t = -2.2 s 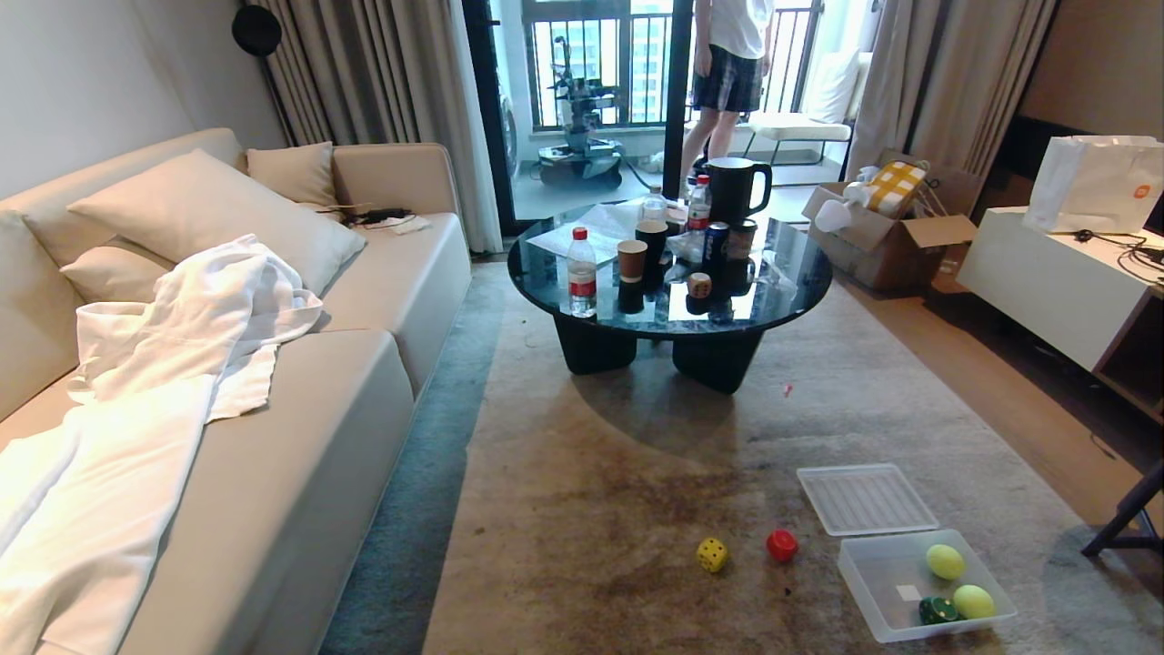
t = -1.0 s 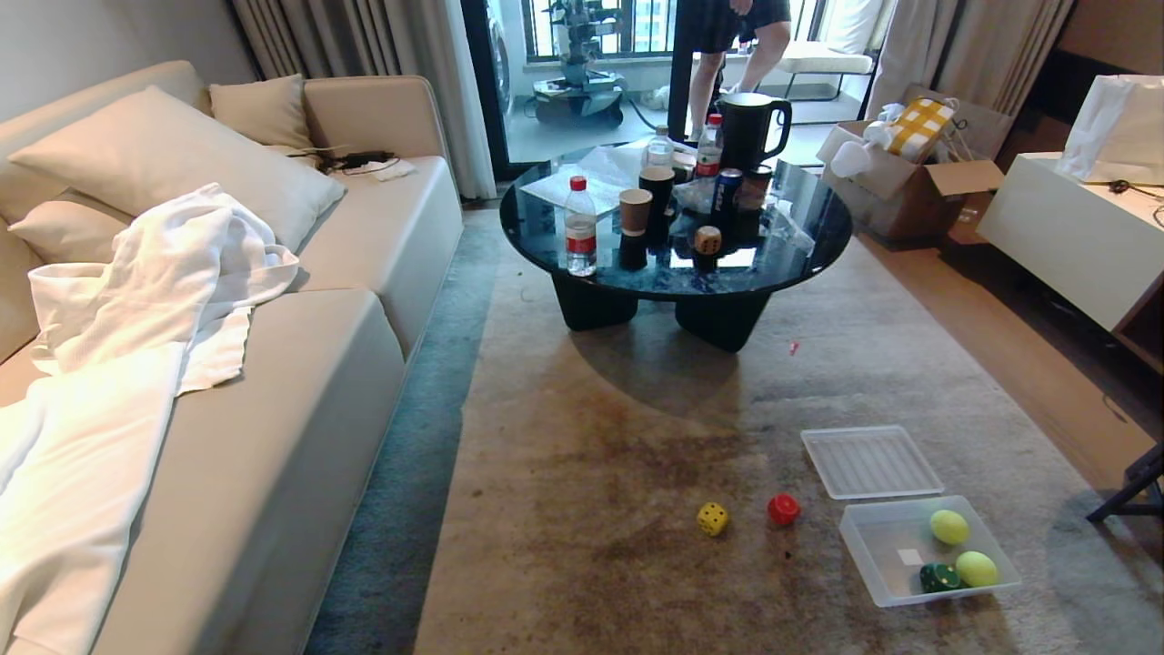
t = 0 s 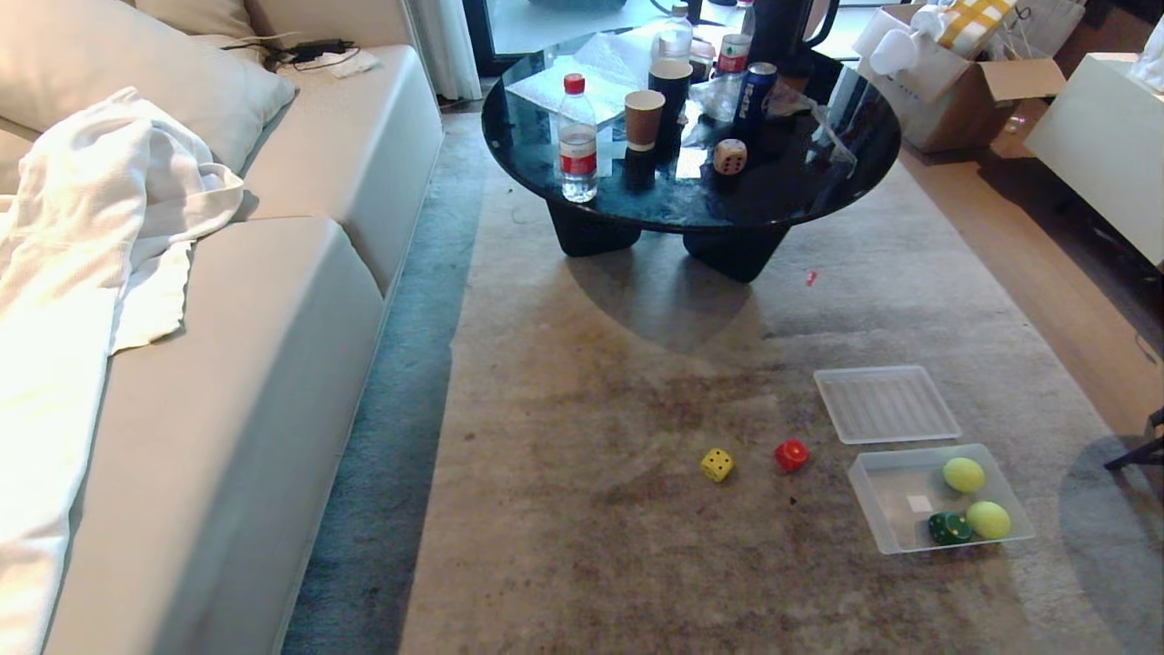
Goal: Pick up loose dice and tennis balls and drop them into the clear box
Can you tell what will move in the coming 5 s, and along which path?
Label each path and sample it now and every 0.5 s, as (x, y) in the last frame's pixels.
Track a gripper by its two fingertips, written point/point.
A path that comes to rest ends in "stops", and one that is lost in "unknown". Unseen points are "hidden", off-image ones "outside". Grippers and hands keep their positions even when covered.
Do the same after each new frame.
red die: (791, 457) (799, 430) (807, 404) (819, 379) (833, 354) (845, 338) (858, 322) (868, 309) stops
yellow die: (717, 466) (721, 440) (726, 415) (733, 390) (741, 365) (749, 350) (756, 334) (762, 322) stops

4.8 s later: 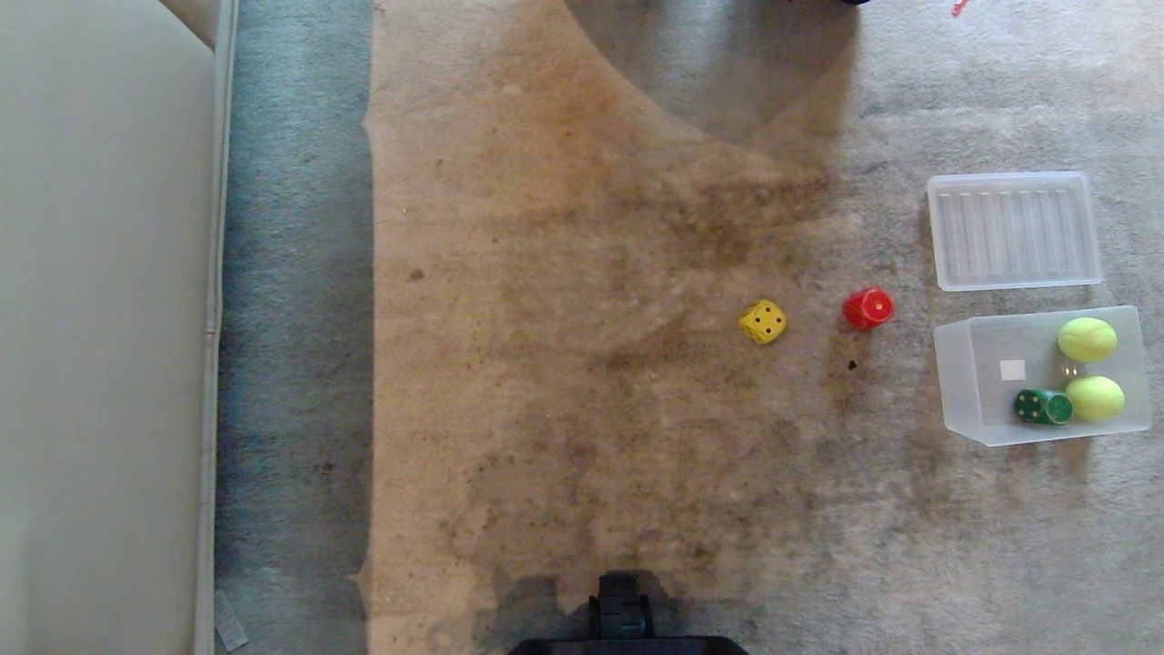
robot's right gripper: outside outside outside outside (1030, 430)/(1032, 430) (937, 334)/(938, 334) (919, 316)/(920, 316) (891, 317)/(934, 316) (851, 315)/(909, 314) (840, 308)/(900, 304) (836, 302)/(899, 298)

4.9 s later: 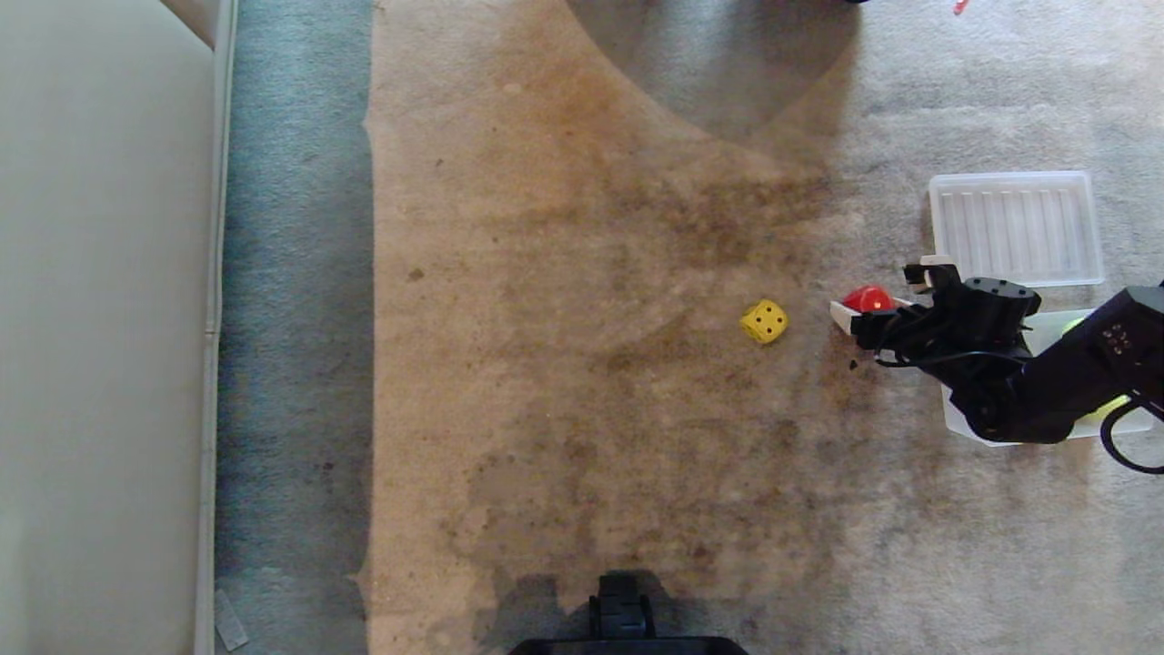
red die: (868, 306) (869, 306) (882, 307) (913, 312) (954, 338) (1080, 487) hidden hidden hidden hidden hidden
robot's right gripper: (837, 303)/(900, 299) (847, 297)/(887, 294) (850, 308)/(889, 304) (883, 306)/(926, 302) (919, 317)/(966, 314) (1027, 445)/(1087, 441) outside outside outside stops

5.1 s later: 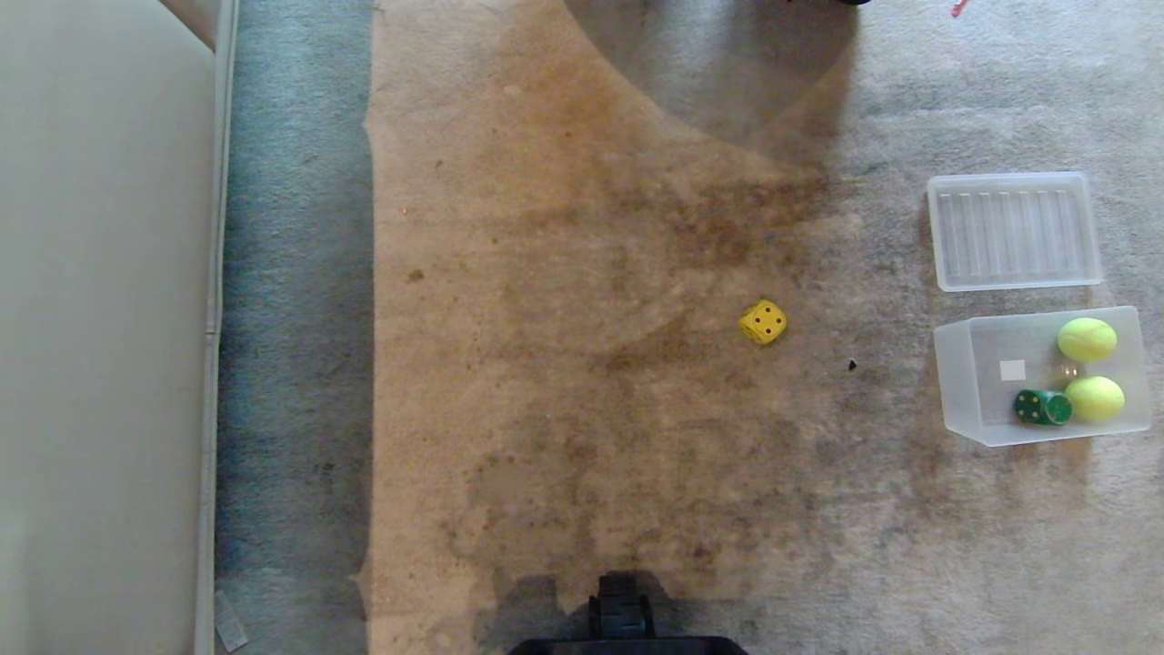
red die: hidden hidden hidden hidden hidden hidden hidden (980, 382) (902, 306) (853, 275) (818, 279)
yellow die: (762, 322) (762, 323) (693, 316) (596, 304) (586, 305) (575, 307) stops
robot's right gripper: outside outside outside outside outside outside (1111, 516)/outside (930, 341)/(976, 348) (893, 301)/(935, 306) (840, 254)/(887, 258) (822, 253)/(880, 256)

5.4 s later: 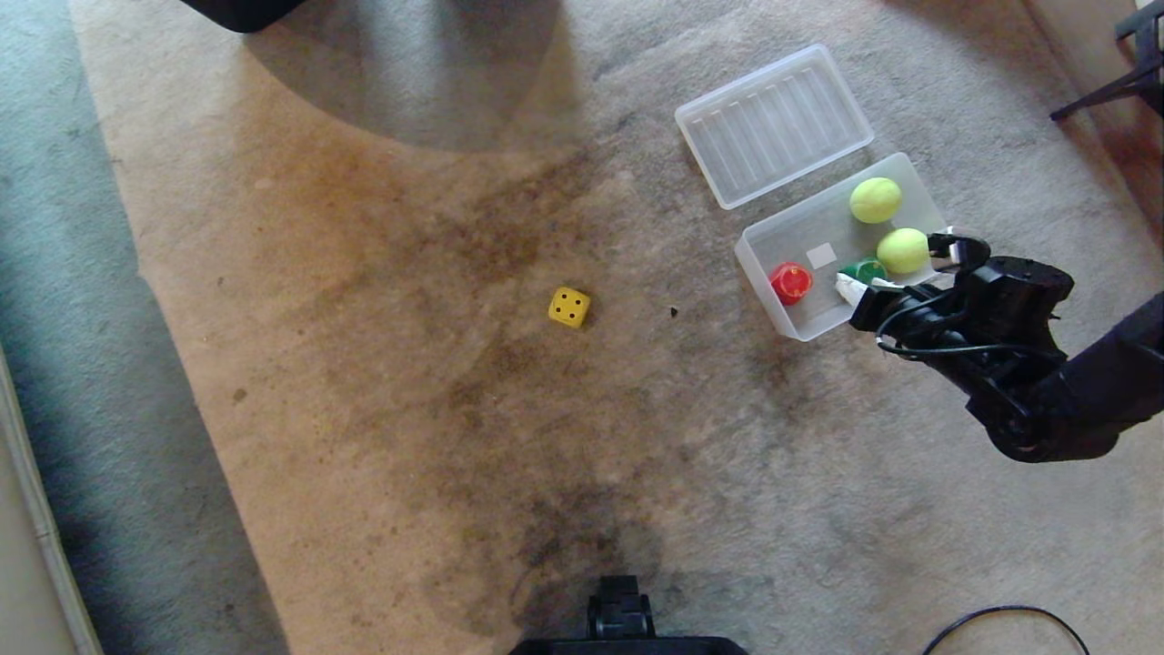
red die: (789, 282) (789, 282) (789, 282) (789, 282) (789, 282) (825, 301) (931, 357) (995, 395) (1012, 411) (1028, 426) (1050, 417)
yellow die: (569, 307) (569, 307) (569, 307) (569, 307) (569, 307) (605, 311) (711, 320) (777, 329) (798, 335) (818, 341) (836, 326)
robot's right gripper: (843, 273)/(877, 276) (994, 362)/(995, 362) outside outside stops

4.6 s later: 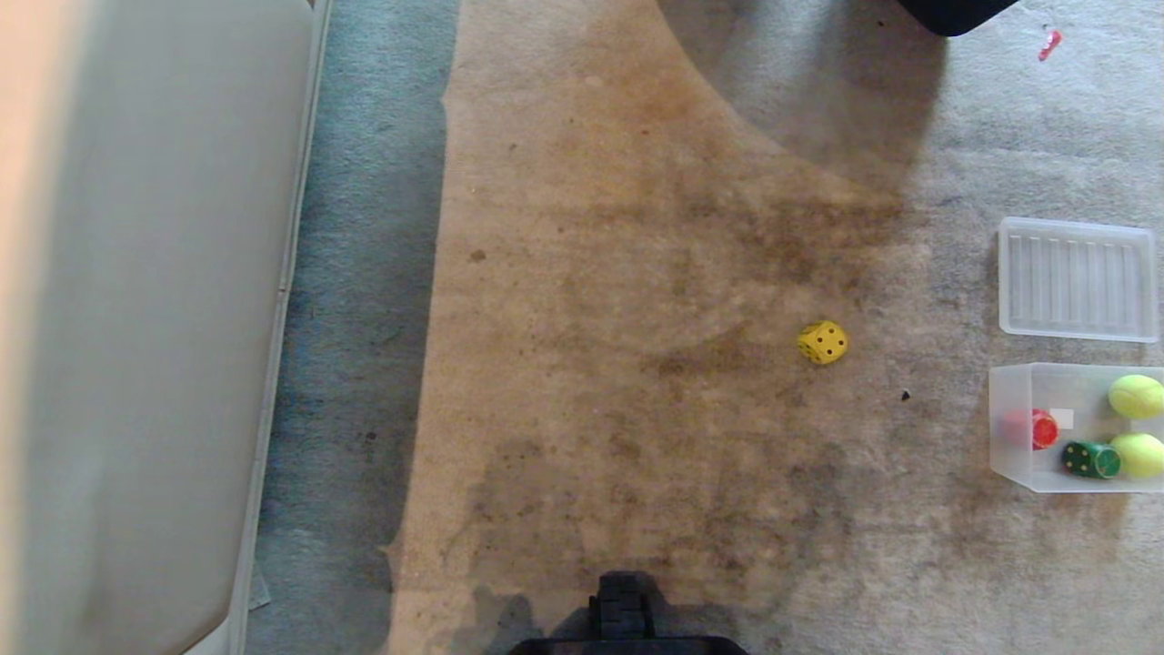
red die: (1031, 429) (1054, 414) (1070, 406) (1077, 402) (1077, 402) (1077, 402) hidden hidden hidden hidden hidden
yellow die: (822, 342) (839, 323) (853, 311) (858, 306) (858, 306) (858, 306) (858, 306) (858, 306) (859, 307) (862, 310) (920, 324)
robot's right gripper: outside outside outside outside (1015, 378)/(1017, 378) (877, 295)/(918, 293) (844, 325)/(905, 303) (842, 325)/(911, 296) (830, 325)/(896, 299) (844, 325)/(880, 310) (902, 339)/(944, 325)

